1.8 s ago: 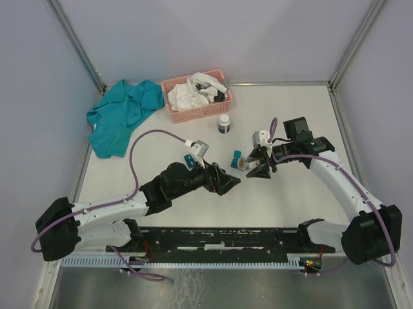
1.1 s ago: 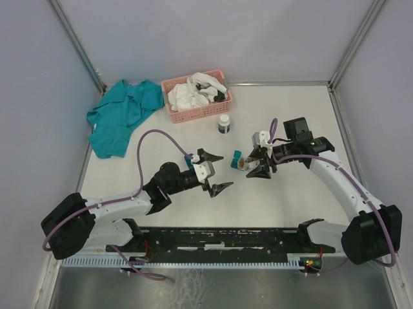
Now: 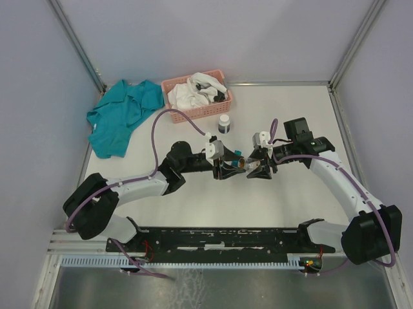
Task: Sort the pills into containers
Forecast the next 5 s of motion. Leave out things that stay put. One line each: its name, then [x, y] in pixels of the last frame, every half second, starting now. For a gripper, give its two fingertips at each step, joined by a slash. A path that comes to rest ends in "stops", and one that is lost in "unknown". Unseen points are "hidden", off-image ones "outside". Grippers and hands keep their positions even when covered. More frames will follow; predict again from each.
clear pill bottle: [250, 164] [252, 165] [251, 164] [249, 164] [249, 163] [252, 156] [267, 113] [292, 102] [274, 120] [248, 152] [253, 160]
small bottle cap with orange inside: [242, 164] [245, 165] [244, 165] [220, 151] hidden hidden [173, 167] [173, 167] hidden hidden hidden
robot's left gripper: [244, 160]/[246, 170] [244, 162]/[248, 168] [239, 163]/[245, 161] [216, 153]/[222, 150] [166, 174]/[172, 169] [163, 173]/[175, 162] [159, 162]/[171, 150] [165, 162]/[176, 151] [179, 157]/[190, 153] [167, 154]/[182, 159] [167, 159]/[182, 164]
robot's right gripper: [247, 176]/[245, 162] [247, 176]/[246, 163] [246, 175]/[245, 161] [247, 175]/[245, 162] [246, 175]/[244, 161] [246, 173]/[245, 159] [254, 122]/[262, 113] [285, 100]/[286, 87] [260, 126]/[265, 112] [241, 163]/[243, 151] [248, 167]/[252, 156]

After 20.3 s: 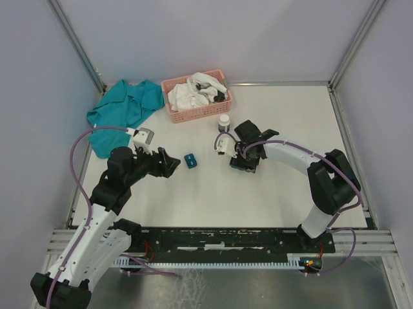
clear pill bottle: [248, 166] [247, 162] [243, 141] [249, 146] [248, 147] [247, 147] [247, 147] [247, 147] [247, 148] [247, 151] [247, 160]
small bottle cap with orange inside: hidden hidden hidden hidden hidden [173, 167] [173, 167] hidden hidden hidden [207, 162]
robot's left gripper: [164, 156]/[179, 160] [165, 156]/[180, 160] [169, 158]/[183, 158] [163, 168]/[177, 164] [164, 166]/[179, 164] [166, 166]/[178, 165] [168, 167]/[177, 166] [166, 168]/[177, 168] [168, 168]/[176, 168] [174, 172]/[182, 171] [207, 162]/[208, 162]
robot's right gripper: [248, 170]/[250, 158] [246, 170]/[250, 159] [234, 151]/[238, 138] [238, 154]/[241, 139] [236, 156]/[239, 142] [236, 157]/[239, 143] [236, 157]/[239, 143] [236, 157]/[239, 143] [236, 156]/[240, 142] [237, 160]/[240, 146] [242, 170]/[243, 155]

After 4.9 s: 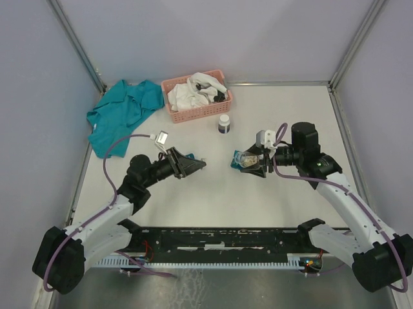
small bottle cap with orange inside: [203, 163] [222, 160] [231, 162] [234, 162] [235, 162] [236, 162] [238, 162] [239, 161] [240, 161] [238, 160] [233, 158]
robot's left gripper: [202, 163]/[205, 163] [222, 158]/[224, 159] [230, 159]/[233, 160] [232, 161]/[236, 162] [231, 160]/[236, 161] [233, 159]/[238, 160] [234, 160]/[239, 160] [236, 162]/[241, 163] [236, 160]/[242, 161] [237, 160]/[241, 165] [232, 152]/[239, 171]
robot's right gripper: [241, 169]/[242, 154] [243, 169]/[244, 155] [242, 169]/[244, 155] [240, 171]/[242, 157] [239, 173]/[240, 158] [238, 173]/[240, 158] [239, 173]/[240, 158] [239, 175]/[241, 161] [239, 174]/[241, 161] [237, 176]/[237, 164] [234, 174]/[233, 162]

